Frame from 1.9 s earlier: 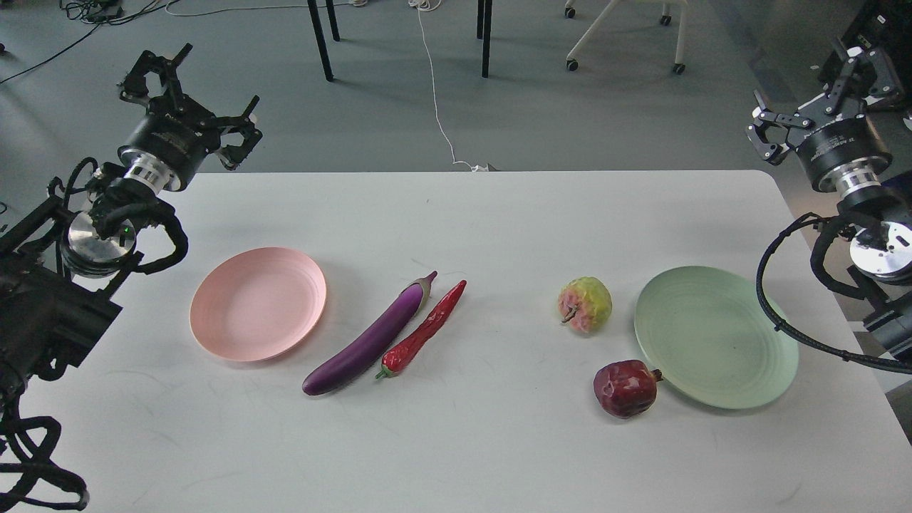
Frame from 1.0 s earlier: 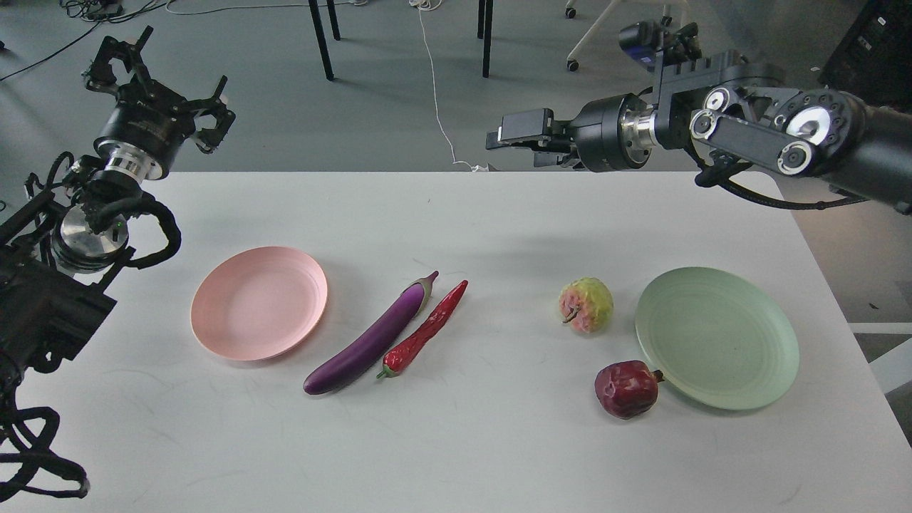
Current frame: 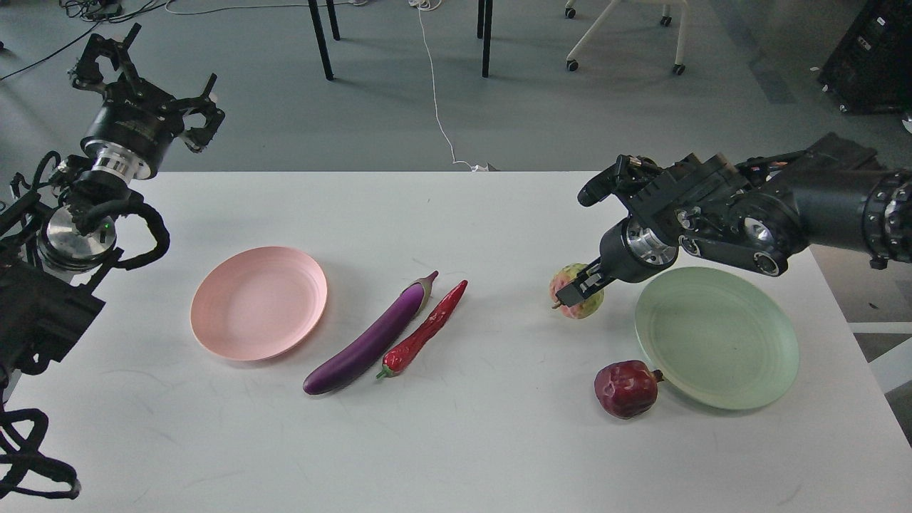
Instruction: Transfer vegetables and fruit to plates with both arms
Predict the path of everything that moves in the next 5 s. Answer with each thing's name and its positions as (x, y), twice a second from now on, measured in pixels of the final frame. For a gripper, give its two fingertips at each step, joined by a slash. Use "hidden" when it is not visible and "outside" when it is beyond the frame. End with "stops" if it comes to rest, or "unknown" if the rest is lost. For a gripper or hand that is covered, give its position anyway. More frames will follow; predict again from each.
yellow-green and pink fruit: (577, 291) (679, 284) (721, 300) (722, 305) hidden (722, 305) stops
dark red pomegranate: (626, 388) (626, 388) (626, 388) (626, 388) (626, 388) (643, 349) (665, 334) (679, 347) stops
robot's left gripper: (140, 30)/(211, 73) (133, 26)/(205, 70) (134, 28)/(205, 72) (122, 23)/(195, 69) (108, 23)/(182, 69) (106, 24)/(181, 70) (111, 24)/(186, 69) (167, 6)/(221, 69) (359, 77)/(344, 122) (425, 253)/(385, 235) (407, 320)/(385, 297)
robot's right gripper: (565, 301)/(590, 283) (684, 284)/(713, 263) (703, 295)/(748, 267) (571, 331)/(608, 300) (612, 402)/(635, 369) (593, 338)/(611, 314) (687, 362)/(720, 322) (656, 244)/(702, 233) (669, 89)/(680, 134) (815, 50)/(750, 105) (801, 78)/(734, 127)

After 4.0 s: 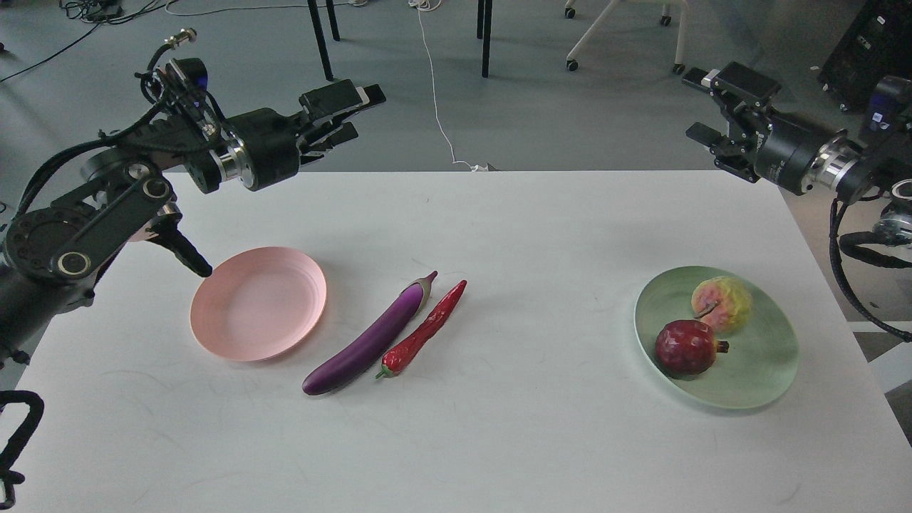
purple eggplant: (370, 339) (369, 336) (368, 332) (348, 319) (255, 298) (271, 309) stops
red chili pepper: (423, 331) (423, 331) (423, 331) (423, 331) (423, 331) (423, 331) (423, 331) (423, 331) (410, 299) (313, 269) (254, 283)
robot's left gripper: (370, 88)/(351, 129) (422, 263)/(383, 242) (405, 322)/(385, 301) (395, 295)/(388, 289) (280, 284)/(254, 271) (307, 271)/(272, 252) (438, 313)/(414, 280) (429, 353)/(419, 336) (405, 340)/(402, 335) (275, 281)/(270, 277) (260, 299)/(228, 280)
robot's right gripper: (678, 82)/(684, 131) (813, 54)/(747, 108) (801, 78)/(734, 127) stops

